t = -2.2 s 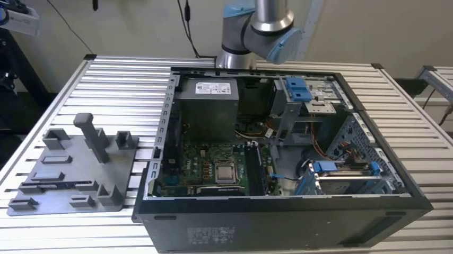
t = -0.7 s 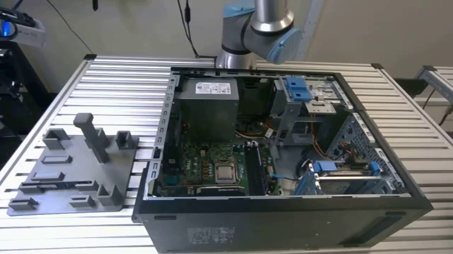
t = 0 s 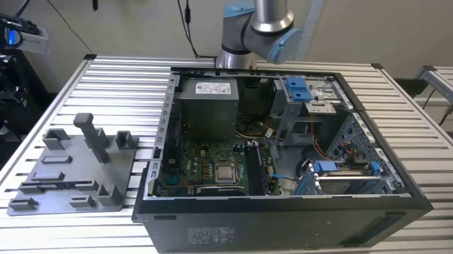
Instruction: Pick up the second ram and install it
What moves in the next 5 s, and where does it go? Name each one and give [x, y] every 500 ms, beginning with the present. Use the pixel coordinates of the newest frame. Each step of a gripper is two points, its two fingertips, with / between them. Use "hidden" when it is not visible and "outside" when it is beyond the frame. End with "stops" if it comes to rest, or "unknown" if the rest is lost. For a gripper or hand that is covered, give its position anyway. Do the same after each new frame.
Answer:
gripper: [25, 122]/[15, 140] [28, 125]/[18, 143] [32, 128]/[22, 146] [34, 131]/[24, 149] [36, 134]/[27, 151] [38, 137]/[30, 154] [39, 139]/[30, 156] [40, 142]/[32, 159] [42, 144]/[34, 161] [44, 147]/[36, 164] [45, 150]/[37, 167]

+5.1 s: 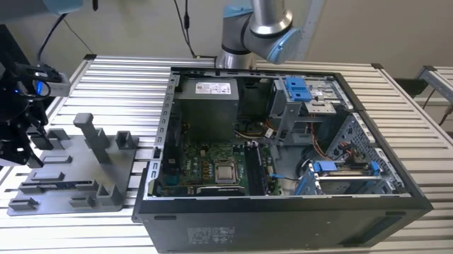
gripper: [46, 150]/[38, 168] [47, 154]/[39, 171] [48, 157]/[41, 175] [50, 161]/[43, 178] [52, 164]/[45, 181] [54, 167]/[47, 184] [56, 169]/[49, 186] [58, 172]/[51, 189] [59, 174]/[53, 191] [61, 176]/[55, 192] [62, 177]/[56, 194]

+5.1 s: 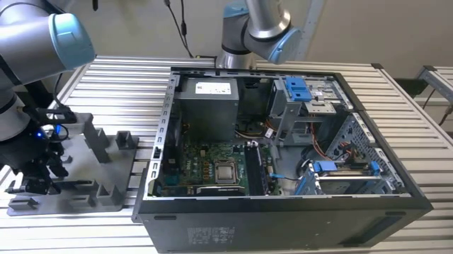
gripper: [62, 177]/[56, 194] [62, 177]/[56, 194] [61, 180]/[57, 191] [61, 182]/[58, 189] [60, 184]/[59, 187] stops

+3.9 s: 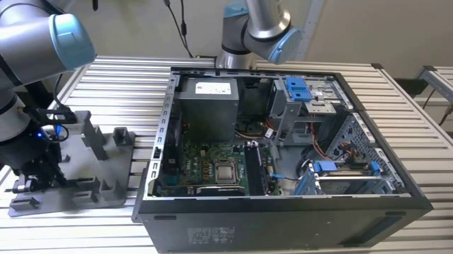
RAM stick: [58, 183] [57, 183] [57, 182] [56, 181] [55, 180] [54, 178] [53, 177] stops
gripper: [60, 185]/[59, 187] [59, 184]/[59, 186] [58, 183]/[58, 185] [57, 182]/[57, 184] [56, 181]/[55, 182] [55, 179]/[54, 181] [54, 178]/[53, 179] stops

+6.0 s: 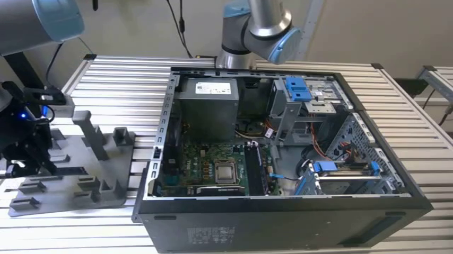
RAM stick: [50, 172] [48, 170] [47, 169] [47, 169] [46, 168] [45, 167] [43, 164] [40, 161] [37, 157] [34, 153] [30, 148]
gripper: [50, 173]/[49, 175] [47, 170]/[47, 172] [47, 169]/[46, 171] [47, 169]/[46, 171] [46, 169]/[46, 171] [45, 168]/[45, 170] [43, 165]/[42, 167] [40, 162]/[39, 164] [36, 158]/[35, 160] [33, 154]/[31, 156] [29, 149]/[27, 151]

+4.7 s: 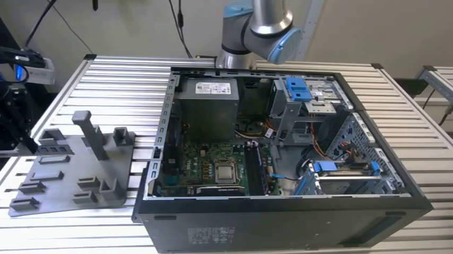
RAM stick: [33, 151] [29, 147] [25, 142] [21, 135] [14, 128] [9, 122] [5, 115] [2, 109] [1, 106] stops
gripper: [31, 152]/[30, 154] [27, 147]/[26, 149] [22, 142]/[21, 144] [17, 136]/[16, 138] [10, 129]/[9, 131] [4, 121]/[2, 123] outside outside outside outside outside

